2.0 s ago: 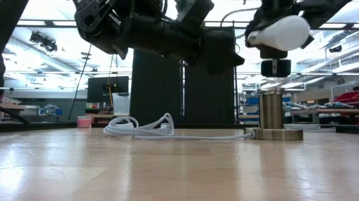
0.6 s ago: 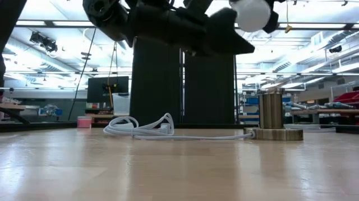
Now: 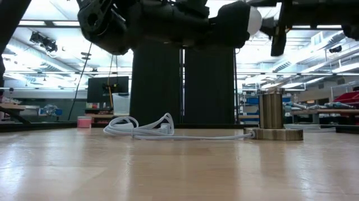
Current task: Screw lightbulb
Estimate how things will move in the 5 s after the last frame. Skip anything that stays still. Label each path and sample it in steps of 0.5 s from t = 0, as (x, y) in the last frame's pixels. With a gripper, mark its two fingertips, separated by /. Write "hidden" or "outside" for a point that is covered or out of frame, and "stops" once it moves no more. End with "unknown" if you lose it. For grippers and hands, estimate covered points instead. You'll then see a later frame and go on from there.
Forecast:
white light bulb: (247, 20) (241, 18) (238, 15) (237, 8) (237, 7) (236, 7) (236, 8) stops
robot's left gripper: (223, 36)/(247, 34) (228, 25)/(252, 19) (226, 17)/(248, 10) (226, 6)/(248, 0) (226, 5)/outside (225, 5)/outside (228, 3)/outside (228, 4)/outside (223, 4)/outside (229, 3)/outside (230, 1)/outside
robot's right gripper: (240, 8)/(240, 21) (238, 2)/(238, 14) outside/(234, 10) outside outside outside outside outside outside/(237, 2) outside/(238, 6) outside/(239, 6)

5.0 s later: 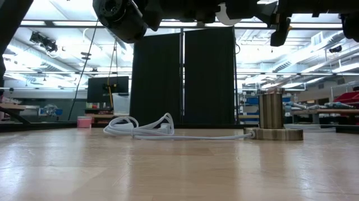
white light bulb: (236, 10) (237, 9) (237, 8) (243, 11) (248, 14) (263, 33) (267, 47) (267, 49) (260, 51) (253, 52) (249, 53)
robot's left gripper: (230, 2)/outside (230, 1)/outside (230, 1)/outside (231, 2)/outside (240, 10)/(263, 8) (262, 29)/(282, 25) (263, 50)/(282, 48) (269, 48)/(285, 43) (266, 53)/(281, 48) (254, 56)/(266, 51) (246, 55)/(255, 49)
robot's right gripper: outside/(239, 6) outside/(242, 6) outside/(249, 1) outside/(260, 3) outside/(276, 0) outside/(283, 3) outside/(285, 5) outside/(289, 5) outside/(291, 7) outside/(291, 9) outside/(290, 10)

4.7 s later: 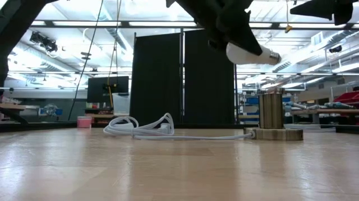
white light bulb: (250, 53) (248, 53) (247, 53) (243, 61) (239, 54) (237, 57) (236, 69) (231, 72) (229, 72) (224, 73) (220, 75)
brass lamp base with socket: (273, 119) (273, 119) (273, 119) (273, 119) (273, 119) (273, 119) (271, 119) (266, 119) (259, 119) (252, 119) (245, 119)
robot's left gripper: (249, 55)/(260, 49) (246, 56)/(254, 50) (246, 55)/(254, 49) (244, 63)/(251, 58) (242, 53)/(245, 46) (240, 67)/(242, 63) (238, 72)/(240, 70) (235, 74)/(236, 73) (235, 74)/(235, 73) (228, 77)/(227, 77) (225, 78)/(224, 80)
robot's right gripper: outside/(290, 10) outside/(289, 11) outside/(285, 12) (279, 7)/(285, 24) (291, 7)/(288, 31) (298, 84)/(295, 101) (278, 111)/(277, 117) (280, 115)/(277, 122) (277, 114)/(278, 118) (257, 107)/(261, 113) (260, 118)/(263, 122)

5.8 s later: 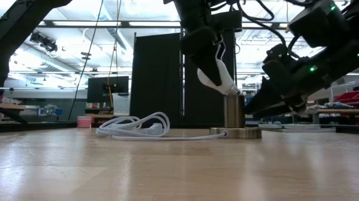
white light bulb: (216, 75) (209, 76) (203, 77) (197, 77) (201, 77) (205, 77) (201, 77) (196, 77) (195, 78) (193, 76) (188, 75)
brass lamp base with socket: (235, 119) (226, 119) (218, 119) (210, 119) (209, 119) (213, 119) (210, 119) (204, 119) (200, 119) (198, 119) (191, 119)
coiled white power cord: (139, 128) (131, 128) (124, 128) (119, 128) (119, 128) (122, 128) (122, 128) (120, 128) (118, 128) (114, 128) (109, 128)
robot's left gripper: (222, 79)/(219, 82) (206, 84)/(201, 87) (202, 85)/(196, 88) (206, 83)/(196, 88) (210, 81)/(194, 88) (213, 78)/(198, 87) (210, 79)/(194, 87) (205, 81)/(187, 88) (204, 82)/(186, 89) (203, 82)/(184, 89) (199, 81)/(179, 87)
robot's right gripper: (245, 111)/(254, 116) (225, 114)/(236, 117) (221, 112)/(232, 114) (219, 109)/(229, 112) (216, 108)/(224, 110) (224, 117)/(231, 120) (226, 111)/(236, 116) (215, 103)/(226, 108) (224, 102)/(228, 106) (210, 111)/(211, 113) (198, 111)/(200, 114)

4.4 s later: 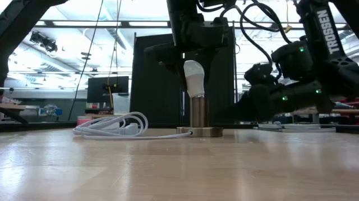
white light bulb: (194, 77) (188, 75) (187, 74) (185, 74) (183, 74) (181, 74) (182, 76) (184, 78) (185, 78) stops
brass lamp base with socket: (200, 119) (191, 119) (191, 118) (188, 119) (185, 119) stops
coiled white power cord: (116, 128) (109, 128) (107, 128) (107, 128) (106, 128) (105, 128) (107, 128) (108, 128) stops
robot's left gripper: (204, 81)/(185, 88) (199, 82)/(179, 88) (200, 82)/(178, 87) (197, 82)/(174, 87) (197, 81)/(173, 86) (191, 79)/(169, 85) (190, 85)/(169, 91) (195, 85)/(173, 91) (196, 85)/(174, 91) stops
robot's right gripper: (214, 116)/(216, 117) (197, 109)/(199, 111) (202, 109)/(204, 113) (199, 113)/(202, 117) (197, 112)/(199, 115) (184, 113)/(191, 117) (178, 114)/(187, 118) (185, 115)/(192, 118) (200, 110)/(207, 114) (190, 109)/(198, 112) (190, 117)/(197, 120)

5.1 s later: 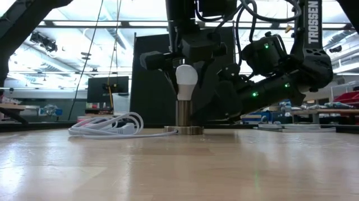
robot's right gripper: (190, 118)/(196, 121) (191, 112)/(195, 116) (188, 112)/(186, 114) (189, 108)/(183, 112) (192, 108)/(184, 113) (188, 110)/(184, 115) (187, 112)/(184, 117) (187, 110)/(183, 115) (186, 111)/(183, 116) (195, 108)/(185, 112) (193, 122)/(191, 124)

